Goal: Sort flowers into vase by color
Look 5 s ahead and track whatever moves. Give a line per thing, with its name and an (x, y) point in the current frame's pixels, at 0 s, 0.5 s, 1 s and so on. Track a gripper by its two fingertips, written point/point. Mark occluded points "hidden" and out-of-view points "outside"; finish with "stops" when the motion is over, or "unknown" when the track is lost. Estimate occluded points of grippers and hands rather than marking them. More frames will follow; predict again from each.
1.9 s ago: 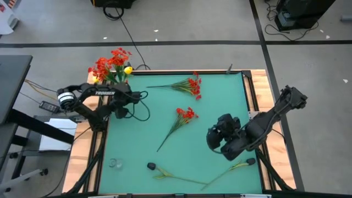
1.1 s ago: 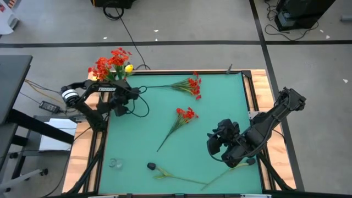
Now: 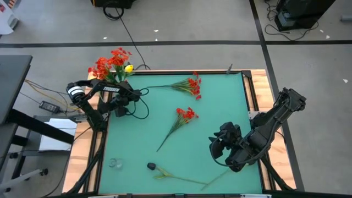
yellow tulip: (109, 95) (114, 98) (126, 109) (138, 119) (147, 125) (150, 128) (151, 128) (151, 128) (153, 124) (151, 100) (124, 76)
robot's left gripper: (108, 108)/(108, 108) (113, 106)/(113, 106) (132, 114)/(132, 114) (161, 126)/(161, 127) (158, 115)/(164, 117) (151, 135)/(158, 132) (147, 132)/(153, 128) (150, 128)/(150, 128) (153, 125)/(153, 125) (158, 101)/(158, 101) (128, 76)/(128, 76)
robot's right gripper: (209, 138)/(215, 134) (209, 138)/(214, 134) (212, 141)/(217, 138) (216, 135)/(221, 132) (219, 125)/(223, 121) (221, 121)/(225, 116) (221, 116)/(225, 111) (222, 117)/(226, 112) (221, 116)/(225, 110) (219, 113)/(223, 109) (216, 108)/(221, 103)

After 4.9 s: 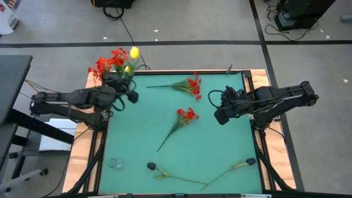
yellow tulip: (128, 76) (114, 76) (115, 72) (116, 73) (117, 73) (118, 77) (122, 80) stops
robot's left gripper: (132, 76)/(132, 76) (120, 74)/(120, 74) (117, 70)/(117, 70) (117, 70)/(117, 70) (117, 71)/(119, 72) (108, 74)/(116, 76) (106, 87)/(114, 90) (108, 93)/(115, 96) (118, 108)/(122, 112) (130, 124)/(130, 130) (143, 139)/(140, 148)
robot's right gripper: (217, 108)/(222, 104) (215, 108)/(219, 102) (214, 108)/(218, 102) (213, 109)/(217, 103) (213, 107)/(217, 102) (211, 109)/(216, 105) (210, 111)/(215, 108) (209, 116)/(214, 112) (218, 137)/(221, 132) (231, 163)/(230, 156) (239, 171)/(236, 164)

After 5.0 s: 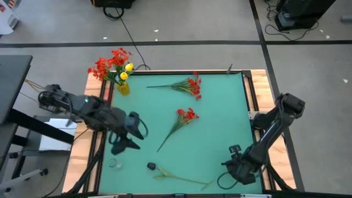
black tulip: (229, 173) (229, 173) (217, 173) (197, 160) (189, 153) (186, 148) (177, 139) (176, 124) (178, 120) (174, 114) (174, 107)
robot's left gripper: (143, 139)/(140, 148) (152, 144)/(151, 154) (170, 138)/(168, 149) (183, 141)/(179, 150) (189, 143)/(186, 149) (188, 144)/(187, 145) (181, 143)/(181, 143) (185, 137)/(184, 137) (180, 114)/(180, 114) (178, 113)/(178, 113) (180, 119)/(180, 119)
robot's right gripper: (239, 171)/(236, 164) (235, 171)/(235, 168) (213, 176)/(213, 176) (193, 161)/(194, 162) (189, 156)/(190, 157) (185, 151)/(186, 152) (182, 142)/(183, 147) (187, 115)/(183, 114) (194, 126)/(191, 126) (194, 130)/(194, 126) (186, 110)/(184, 105)

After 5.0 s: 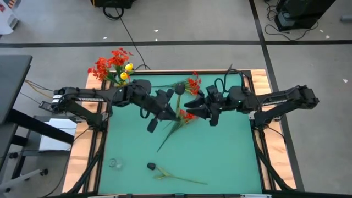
black tulip: (174, 107) (175, 109) (176, 110) (175, 108) (173, 99) (171, 101) (174, 106) (177, 113) (159, 121) (137, 128) (129, 130)
robot's left gripper: (180, 119)/(180, 119) (181, 117)/(181, 118) (181, 116)/(181, 116) (182, 111)/(181, 112) (177, 105)/(177, 105) (176, 111)/(176, 111) (175, 108)/(175, 108) (167, 111)/(167, 115) (140, 120)/(139, 124) (119, 123)/(117, 126) (111, 127)/(109, 130)
robot's right gripper: (186, 110)/(184, 105) (179, 107)/(176, 102) (177, 103)/(177, 102) (178, 101)/(179, 99) (181, 107)/(180, 97) (171, 107)/(170, 100) (171, 106)/(171, 106) (172, 115)/(172, 114) (164, 126)/(164, 125) (137, 132)/(137, 131) (122, 138)/(122, 137)

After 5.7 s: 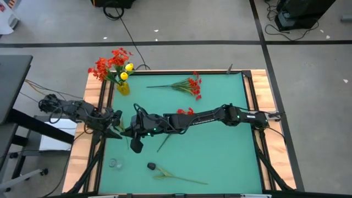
black tulip: (122, 129) (120, 128) (120, 128) (103, 144) (104, 145) (106, 145) (107, 146) (107, 144) stops
robot's left gripper: (126, 134)/(122, 138) (126, 132)/(122, 137) (125, 135)/(125, 135) (106, 151)/(106, 151) (106, 154)/(106, 154) (110, 152)/(107, 154) (112, 149)/(104, 154) (112, 144)/(105, 150) (106, 138)/(100, 145) (103, 128)/(99, 135) (105, 114)/(102, 120)
robot's right gripper: (121, 133)/(121, 132) (119, 131)/(119, 131) (119, 132)/(119, 130) (121, 126)/(124, 118) (132, 116)/(136, 109) (132, 113)/(136, 105) (131, 113)/(135, 106) (131, 115)/(135, 107) (133, 116)/(137, 108) (154, 115)/(161, 112) (171, 128)/(179, 125)

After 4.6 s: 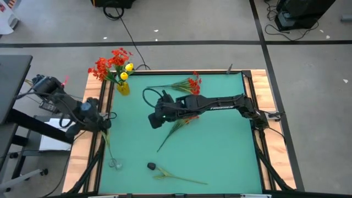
red flower bunch: (178, 127) (178, 127) (178, 127) (178, 127) (178, 127) (178, 127) (177, 127) (173, 127) (171, 120) (166, 101) (170, 98)
robot's left gripper: (102, 126)/(99, 133) (107, 112)/(105, 118) (132, 116)/(132, 122) (153, 109)/(156, 114) (152, 108)/(155, 113) (141, 108)/(144, 113) (140, 104)/(144, 109) (140, 104)/(144, 109) (140, 104)/(144, 109) (144, 104)/(148, 109) (161, 103)/(164, 109)
robot's right gripper: (156, 117)/(163, 114) (173, 128)/(180, 125) (182, 123)/(185, 118) (205, 108)/(206, 107) (190, 119)/(191, 118) (183, 119)/(188, 120) (175, 126)/(182, 130) (170, 125)/(175, 128) (169, 121)/(170, 122) (163, 106)/(163, 105) (169, 100)/(169, 100)

